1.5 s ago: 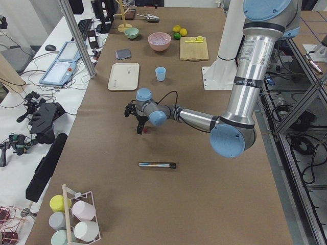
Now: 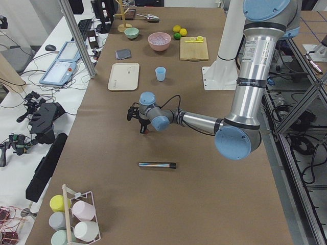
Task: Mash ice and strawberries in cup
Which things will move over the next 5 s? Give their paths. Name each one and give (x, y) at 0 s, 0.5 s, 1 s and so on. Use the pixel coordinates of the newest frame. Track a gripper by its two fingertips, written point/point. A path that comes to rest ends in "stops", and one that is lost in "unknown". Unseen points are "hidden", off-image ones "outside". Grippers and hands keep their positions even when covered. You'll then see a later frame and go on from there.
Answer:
red strawberry: (145, 130) (146, 124) (146, 117) (148, 107) (152, 84) hidden hidden hidden hidden hidden hidden
robot's left gripper: (143, 134)/(144, 129) (144, 134)/(145, 130) (145, 130)/(146, 126) (143, 105)/(144, 102) (148, 83)/(148, 79) (155, 74)/(155, 70) (159, 70)/(159, 67) (157, 70)/(157, 67) (158, 70)/(157, 67) (159, 71)/(159, 66) (159, 77)/(158, 67)

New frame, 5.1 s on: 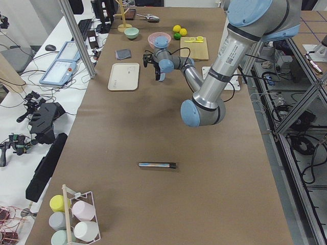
steel muddler with black tip: (157, 165) (157, 165) (157, 165) (157, 165) (157, 165) (157, 165) (157, 165) (157, 165) (157, 165) (156, 162) (152, 151)
robot's left gripper: (158, 79)/(157, 69) (149, 91)/(149, 81) (137, 110)/(139, 99) (126, 141)/(130, 129) (132, 166)/(136, 152) (137, 171)/(140, 157) (139, 170)/(141, 158) (141, 170)/(143, 158) (143, 168)/(144, 161) (142, 164)/(143, 160) (140, 158)/(141, 154)

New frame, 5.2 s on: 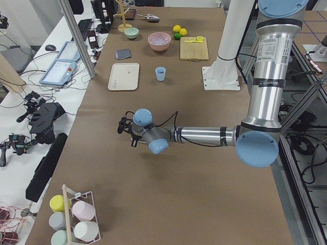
steel muddler with black tip: (150, 144) (140, 117) hidden hidden hidden hidden hidden hidden hidden hidden hidden
robot's left gripper: (136, 148)/(138, 143) (126, 114)/(128, 110) (132, 87)/(135, 84) (143, 62)/(146, 60) (143, 43)/(146, 41) (143, 45)/(146, 42) (146, 49)/(150, 47) (148, 53)/(151, 50) (148, 51)/(151, 49) (146, 54)/(149, 51) (146, 55)/(149, 53)

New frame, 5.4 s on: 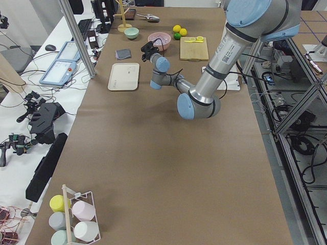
robot's left gripper: (145, 53)/(148, 50) (143, 50)/(146, 48) (146, 54)/(149, 51) (147, 55)/(150, 53) (143, 50)/(146, 48) (136, 54)/(139, 51) (129, 84)/(132, 81) (137, 124)/(139, 119) (140, 153)/(141, 148) (147, 177)/(148, 172) (147, 177)/(148, 173)

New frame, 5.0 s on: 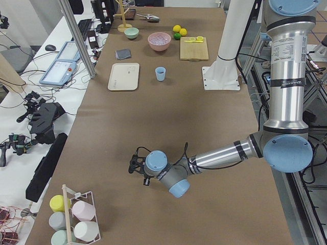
steel muddler with black tip: (162, 178) (156, 170) (151, 163) (150, 159) (150, 158) (150, 158) (150, 158) (150, 158) hidden hidden hidden
robot's left gripper: (147, 178)/(148, 173) (138, 169)/(139, 164) (137, 163)/(138, 158) (133, 159)/(135, 147) (124, 148)/(126, 133) (110, 142)/(113, 125) (103, 146)/(105, 129) (103, 153)/(106, 135) (112, 171)/(114, 153) (121, 180)/(123, 161) (125, 176)/(126, 158)

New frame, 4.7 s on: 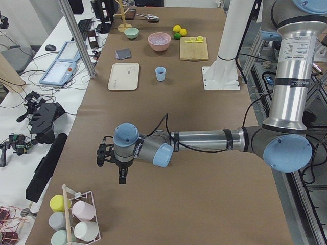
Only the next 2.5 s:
robot's left gripper: (123, 180)/(125, 162) (122, 168)/(123, 150) (120, 157)/(120, 140) (123, 167)/(124, 149) (126, 172)/(128, 154) (126, 172)/(128, 154)

